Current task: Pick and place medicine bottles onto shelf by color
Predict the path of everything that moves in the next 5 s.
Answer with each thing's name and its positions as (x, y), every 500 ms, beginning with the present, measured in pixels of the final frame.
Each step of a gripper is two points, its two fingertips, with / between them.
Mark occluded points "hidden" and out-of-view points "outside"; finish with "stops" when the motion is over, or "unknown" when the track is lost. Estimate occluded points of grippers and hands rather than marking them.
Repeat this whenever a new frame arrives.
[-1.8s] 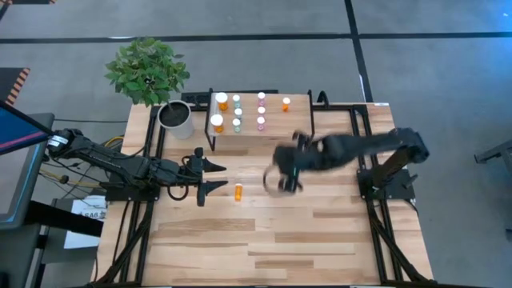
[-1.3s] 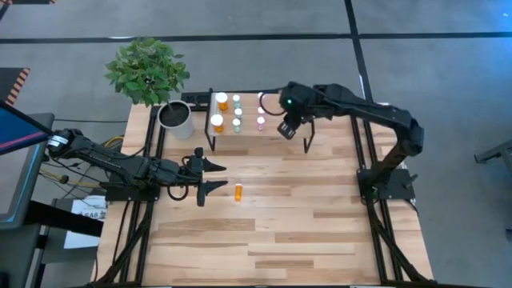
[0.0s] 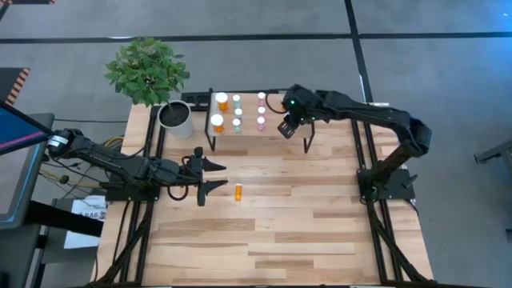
robot's left gripper: (227, 169)/(228, 181) (227, 169)/(228, 181) (227, 169)/(228, 180) (227, 169)/(228, 180) (227, 169)/(228, 180) (227, 169)/(228, 180) (233, 185)/(236, 194) (239, 188)/(244, 196) (231, 183)/(238, 191) (233, 191)/(239, 199) (233, 193)/(238, 200)
robot's right gripper: (285, 121)/(290, 116) (284, 119)/(289, 114) (281, 116)/(286, 111) (280, 117)/(286, 111) (281, 117)/(289, 110) (299, 116)/(308, 108) (309, 144)/(318, 133) (305, 162)/(313, 150) stops

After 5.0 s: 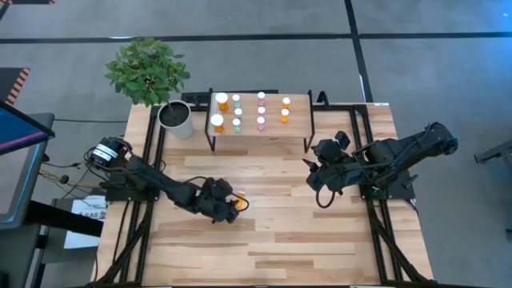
small orange pill bottle: (239, 200) (240, 200) (242, 200) (250, 200) (256, 206) (260, 203) (264, 200) stops
robot's left gripper: (233, 193)/(238, 200) (235, 195)/(240, 203) (235, 196)/(240, 203) (240, 198)/(247, 207) (251, 207)/(253, 211) (240, 206)/(240, 212) (256, 197)/(255, 204) (266, 200)/(264, 207) stops
robot's right gripper: (303, 159)/(312, 147) (303, 159)/(312, 147) (303, 158)/(312, 146) (303, 158)/(312, 146) (297, 169)/(304, 156) (304, 175)/(311, 160) (286, 208)/(285, 193) (283, 197)/(282, 181) (271, 196)/(271, 182) (268, 204)/(266, 189) (265, 199)/(263, 184)

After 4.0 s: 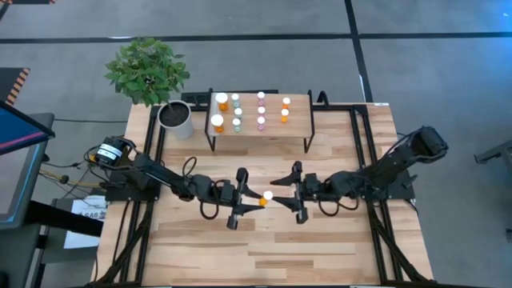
small orange pill bottle: (266, 198) (265, 198) (265, 198) (265, 198) (265, 191) (267, 178) (275, 148) (284, 143) (286, 130) (286, 128) (284, 124)
robot's left gripper: (266, 201)/(265, 207) (266, 201)/(265, 207) (266, 200)/(265, 206) (266, 200)/(265, 207) (267, 194)/(266, 202) (259, 173)/(263, 189) (250, 167)/(256, 183) stops
robot's right gripper: (271, 196)/(271, 182) (268, 204)/(266, 189) (265, 199)/(263, 184) (265, 197)/(263, 187) (264, 196)/(263, 188) (264, 179)/(265, 171) (271, 146)/(276, 140) (281, 138)/(285, 133) (285, 125)/(290, 121) stops

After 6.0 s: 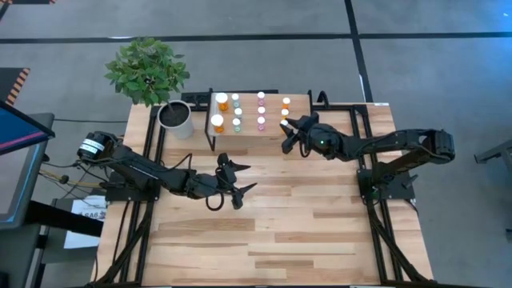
robot's left gripper: (251, 168)/(257, 183) (251, 168)/(257, 183) (251, 168)/(257, 183) (250, 168)/(256, 184) (215, 167)/(218, 182) (187, 168)/(187, 168) (186, 166)/(186, 166) (195, 173)/(195, 174) (198, 173)/(198, 173) stops
robot's right gripper: (280, 124)/(285, 119) (281, 122)/(286, 118) (280, 123)/(286, 118) (280, 121)/(288, 114) (299, 149)/(300, 141) (319, 159)/(319, 156) (324, 165)/(324, 162) (322, 166)/(322, 163) stops

